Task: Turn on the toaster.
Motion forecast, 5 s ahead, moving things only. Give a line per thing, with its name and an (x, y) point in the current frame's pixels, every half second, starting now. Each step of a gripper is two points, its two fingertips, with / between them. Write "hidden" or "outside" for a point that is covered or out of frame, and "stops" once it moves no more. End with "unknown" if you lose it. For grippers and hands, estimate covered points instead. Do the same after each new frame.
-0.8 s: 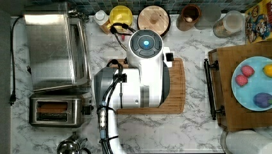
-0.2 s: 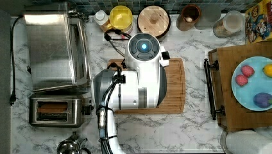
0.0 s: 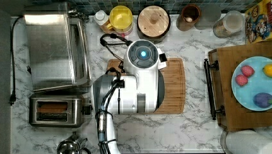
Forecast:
gripper: (136, 76)/(132, 74) (122, 86)/(119, 85) (105, 104)/(101, 104) (96, 116)/(92, 116) (87, 107)/(83, 107) (90, 109)/(86, 109) (93, 108)/(89, 108) stops

